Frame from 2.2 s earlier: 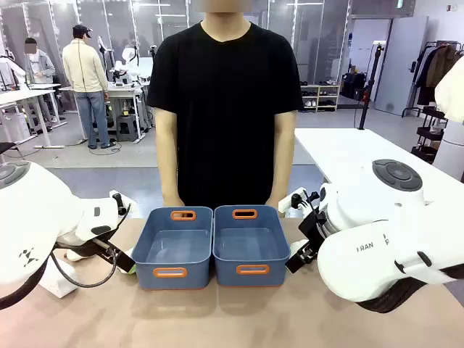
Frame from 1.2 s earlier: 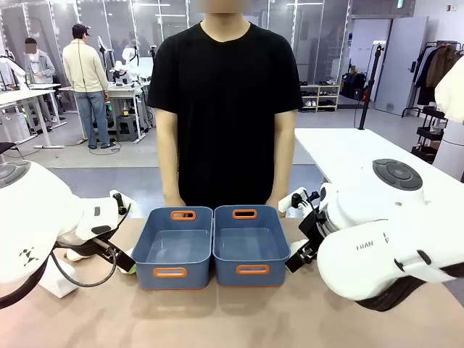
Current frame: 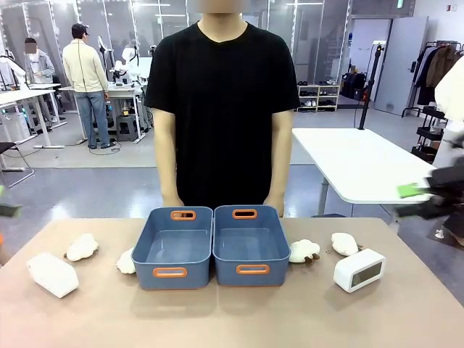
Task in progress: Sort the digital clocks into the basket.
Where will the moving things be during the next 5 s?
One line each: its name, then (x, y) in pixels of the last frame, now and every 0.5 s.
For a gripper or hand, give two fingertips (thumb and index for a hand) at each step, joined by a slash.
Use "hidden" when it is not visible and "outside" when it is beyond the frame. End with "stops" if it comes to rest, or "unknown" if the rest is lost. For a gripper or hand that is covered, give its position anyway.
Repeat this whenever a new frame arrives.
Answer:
white plush sheep: (303, 252) (303, 252) (303, 252) (303, 253) (298, 222) (250, 181) (210, 207) (182, 242) stops
left gripper: (20, 212)/(4, 190) outside outside outside outside outside outside outside (18, 271)/(57, 246) (35, 276)/(72, 251) (42, 280)/(73, 259)
hand on the left: (183, 214)/(177, 223) (183, 214)/(177, 223) (188, 212)/(182, 221) (194, 210)/(188, 220) (204, 210)/(198, 219) (205, 210)/(198, 220) (187, 210)/(182, 219) (172, 211)/(167, 221) (181, 219)/(175, 228) (183, 219)/(178, 228) (201, 216)/(195, 226)
hand on the right: (264, 210)/(270, 220) (265, 210)/(272, 220) (293, 204)/(294, 213) (291, 241)/(299, 252) (290, 218)/(300, 228) (246, 171)/(246, 188) (204, 188)/(196, 206) (189, 214)/(180, 229) (265, 201)/(273, 206) (278, 199)/(283, 205) (294, 204)/(298, 211)

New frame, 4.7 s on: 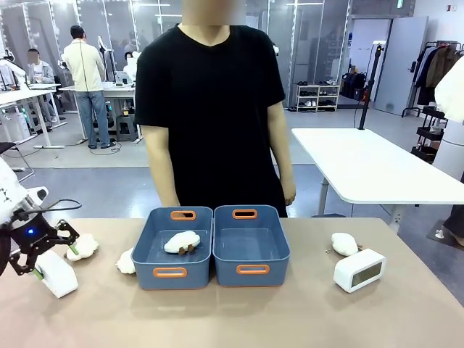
white digital clock: (53, 275) (53, 275) (44, 267) (8, 232) (10, 216) (9, 213) (9, 212) (9, 212) (23, 206) (146, 196) (229, 217)
white plush sheep: (130, 261) (130, 261) (130, 261) (130, 261) (130, 262) (129, 226) (175, 246) (186, 254) stops
left gripper: (42, 278)/(78, 254) (42, 281)/(70, 262) (34, 273)/(55, 261) (4, 234)/(15, 228) (14, 220)/(11, 212) (16, 217)/(9, 209) (15, 217)/(9, 209) (15, 217)/(9, 209) (33, 207)/(25, 199) (162, 194)/(146, 192) (241, 216)/(220, 217)
hand on the left: (184, 219)/(179, 228) (212, 214)/(206, 224) (229, 209)/(223, 219) (197, 210)/(190, 223) (144, 247)/(126, 266) (135, 221)/(110, 235) (177, 243)/(164, 255) (187, 228)/(177, 236) (211, 207)/(207, 212) (199, 196)/(195, 205) (194, 204)/(188, 213)
hand on the right: (283, 199)/(287, 204) (301, 208)/(306, 215) (312, 215)/(317, 223) (290, 213)/(296, 222) (259, 207)/(264, 218) (255, 206)/(260, 217) (267, 207)/(273, 216) (286, 212)/(291, 218) (300, 215)/(305, 221) (287, 213)/(292, 218) (273, 208)/(279, 215)

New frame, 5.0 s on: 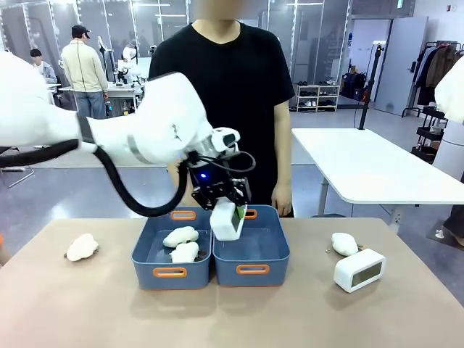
white digital clock: (229, 217) (244, 226) (252, 249) stops
white plush sheep: (345, 244) (345, 244) (345, 244) (345, 244) (345, 244) (336, 241) (310, 229) (291, 205) (243, 224) (195, 233) (176, 236)
left gripper: (241, 216)/(220, 217) (257, 225)/(235, 226) (264, 217)/(229, 223) (247, 205)/(215, 219) (154, 184)/(133, 212) outside outside outside outside outside outside
right gripper: outside outside outside outside outside outside outside outside outside (404, 215)/(446, 246) (383, 241)/(431, 266)
hand on the left: (194, 204)/(188, 213) (186, 210)/(181, 220) (210, 208)/(205, 217) (223, 206)/(217, 216) (217, 206)/(211, 216) (197, 204)/(192, 215) (194, 206)/(188, 217) (192, 207)/(186, 218) (191, 204)/(185, 216) (189, 199)/(183, 210) (195, 202)/(189, 213)
hand on the right: (273, 208)/(279, 215) (272, 208)/(278, 217) (283, 215)/(289, 220) (288, 209)/(288, 215) (319, 217)/(329, 219) (321, 233)/(334, 232) (298, 226)/(311, 228) (283, 200)/(294, 214) (237, 213)/(238, 229) (190, 217)/(183, 233) (221, 195)/(214, 207)

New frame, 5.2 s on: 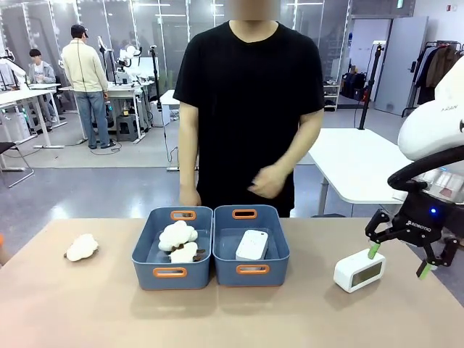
white digital clock: (360, 270) (360, 270) (360, 270) (360, 270) (360, 270) (360, 271) (364, 265) (377, 228) (311, 215) (263, 216) (251, 232)
white plush sheep: (82, 247) (82, 247) (82, 247) (82, 247) (82, 247) (82, 247) (82, 247) (82, 247) (82, 249) (109, 247) (173, 248)
right gripper: (370, 257)/(420, 278) (367, 254)/(417, 277) (344, 257)/(379, 281) (340, 257)/(372, 279) (341, 262)/(370, 283) (345, 268)/(366, 287) (350, 264)/(369, 277) (359, 230)/(388, 239) (294, 217)/(323, 223) (248, 220)/(274, 223) (238, 236)/(263, 237)
hand on the left: (200, 206)/(194, 217) (237, 210)/(231, 220) (198, 215)/(193, 225) (202, 217)/(197, 225) (207, 215)/(202, 224) (222, 211)/(216, 221) (197, 208)/(190, 218) (111, 212)/(98, 220) (97, 244)/(75, 252) (120, 246)/(105, 257) (187, 242)/(181, 260)
hand on the right: (254, 181)/(249, 189) (303, 199)/(303, 206) (291, 207)/(293, 213) (293, 209)/(295, 216) (292, 211)/(295, 216) (306, 208)/(307, 215) (310, 215)/(315, 222) (270, 210)/(275, 220) (254, 208)/(260, 218) (257, 206)/(263, 216) (266, 209)/(272, 218)

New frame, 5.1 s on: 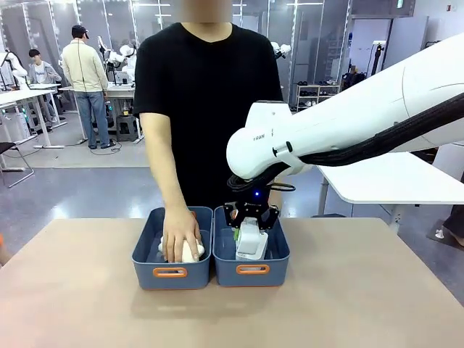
right gripper: (236, 239)/(260, 239) (235, 235)/(262, 236) (233, 231)/(265, 232) (232, 228)/(268, 231) (232, 228)/(268, 231) (232, 228)/(268, 231) (265, 194)/(300, 208) (357, 186)/(376, 218) (414, 189)/(419, 231) (432, 190)/(431, 233) (432, 190)/(431, 233)
hand on the left: (200, 241)/(196, 260) (190, 219)/(187, 230) (185, 202)/(181, 209) (189, 211)/(183, 220) (185, 215)/(179, 224) (177, 214)/(171, 223) (192, 212)/(186, 221) (204, 208)/(198, 219) (199, 208)/(193, 219) (184, 210)/(178, 220) (170, 210)/(166, 220)
hand on the right: (268, 210)/(274, 218) (284, 213)/(289, 220) (293, 215)/(299, 221) (283, 211)/(289, 217) (277, 207)/(281, 215) (273, 208)/(278, 217) (280, 213)/(285, 220) (287, 215)/(293, 221) (284, 214)/(290, 222) (271, 212)/(278, 221) (260, 210)/(265, 220)

